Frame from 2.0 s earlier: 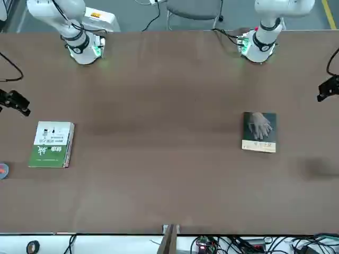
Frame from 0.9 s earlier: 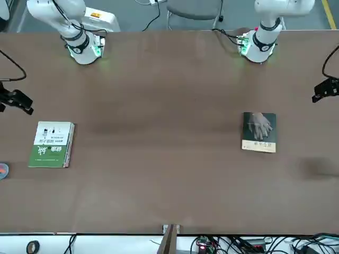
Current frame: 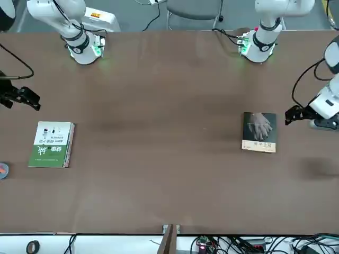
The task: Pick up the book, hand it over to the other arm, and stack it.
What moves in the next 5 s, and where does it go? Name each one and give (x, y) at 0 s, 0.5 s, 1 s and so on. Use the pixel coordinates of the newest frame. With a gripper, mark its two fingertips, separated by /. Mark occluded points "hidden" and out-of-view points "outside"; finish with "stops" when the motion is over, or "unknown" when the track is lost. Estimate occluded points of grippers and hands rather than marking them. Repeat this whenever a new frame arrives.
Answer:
right gripper: (287, 124)/(311, 126) (279, 126)/(302, 129) (276, 129)/(296, 132) (281, 130)/(299, 134) (279, 131)/(295, 137) (276, 131)/(290, 138) (275, 132)/(287, 140) (275, 132)/(287, 140) (275, 133)/(286, 140) (273, 133)/(282, 141) (274, 134)/(281, 142)

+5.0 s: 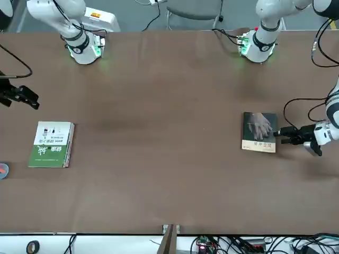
right gripper: (274, 134)/(281, 142) (272, 135)/(279, 142) (270, 136)/(277, 143) (270, 136)/(275, 143) (268, 137)/(273, 143) (267, 138)/(272, 143) (266, 138)/(270, 143) (266, 138)/(270, 143) (265, 138)/(269, 143) (265, 138)/(267, 142) (266, 139)/(267, 141)

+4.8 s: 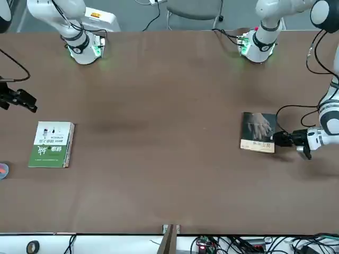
dark book with hands on cover: (258, 132) (258, 132) (257, 131) (257, 131) (258, 131) (257, 130) (251, 128) (243, 127) (229, 128) (206, 131) (181, 131)
left gripper: (34, 112)/(6, 109) (35, 112)/(7, 110) (35, 112)/(7, 110) (35, 113)/(6, 110) (35, 113)/(7, 110) (36, 113)/(8, 110) (37, 113)/(9, 111) (38, 114)/(10, 112) (39, 114)/(11, 111) (41, 113)/(13, 110) (44, 111)/(17, 109)
right gripper: (265, 139)/(266, 141) (266, 139)/(267, 140) (266, 138)/(267, 140) (266, 138)/(267, 140) (268, 138)/(268, 139) (266, 137)/(266, 139) (260, 137)/(261, 138) (253, 137)/(253, 138) (240, 138)/(241, 140) (217, 141)/(218, 142) (192, 140)/(194, 141)

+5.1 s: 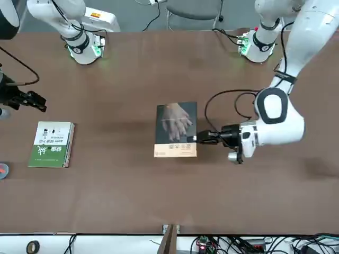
dark book with hands on cover: (176, 130) (161, 130) (151, 130) (147, 131) (145, 133) (144, 133) (142, 132) stops
left gripper: (45, 111)/(17, 109) (48, 106)/(25, 105) (50, 105)/(33, 105) (56, 111)/(42, 111) (63, 118)/(58, 114) (69, 127)/(69, 122) (72, 133)/(75, 128) (77, 140)/(81, 136) (82, 141)/(86, 137) (87, 140)/(92, 137) (93, 138)/(97, 136)
right gripper: (187, 139)/(188, 140) (172, 139)/(173, 140) (162, 139)/(163, 141) (157, 140)/(158, 141) (155, 141)/(156, 142) (155, 141)/(156, 142) (153, 141)/(154, 142) stops

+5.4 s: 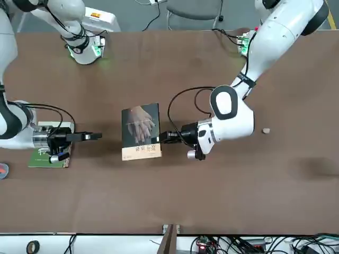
dark book with hands on cover: (141, 132) (140, 132) (138, 132) (137, 131) (137, 132) (137, 133) (137, 134) (134, 134) stops
left gripper: (97, 137)/(102, 135) (100, 139)/(106, 138) (101, 142)/(108, 142) (105, 143)/(111, 143) (108, 143)/(115, 142) (111, 142)/(118, 140) (114, 140)/(121, 138) (115, 137)/(121, 135) (119, 135)/(123, 135) (122, 134)/(125, 135) (127, 134)/(128, 135)
right gripper: (151, 140)/(152, 141) (150, 141)/(151, 142) (148, 140)/(149, 141) (147, 139)/(148, 140) (147, 140)/(148, 141) (147, 141)/(149, 142) (147, 142)/(148, 143) (144, 141)/(145, 142) stops

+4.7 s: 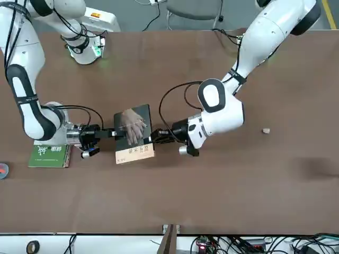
dark book with hands on cover: (133, 134) (134, 134) (135, 135) (131, 135) (128, 134) (117, 134) (106, 133) (90, 136) (78, 138) (63, 139) (51, 137)
left gripper: (123, 134)/(126, 134) (129, 134)/(129, 135) (132, 134)/(131, 135) (128, 134)/(127, 135) (124, 134)/(123, 135) (113, 133)/(112, 134) (102, 133)/(101, 134) (86, 135)/(85, 136) (75, 135)/(74, 136) (59, 135)/(58, 137) (48, 133)/(47, 134)
right gripper: (144, 141)/(145, 142) (144, 141)/(145, 142) (143, 141)/(146, 143) (143, 141)/(148, 144) (142, 142)/(149, 146) (155, 149)/(163, 153) (168, 156)/(177, 160) (197, 158)/(208, 162) (220, 157)/(234, 161) (235, 160)/(251, 164) (252, 155)/(272, 159)

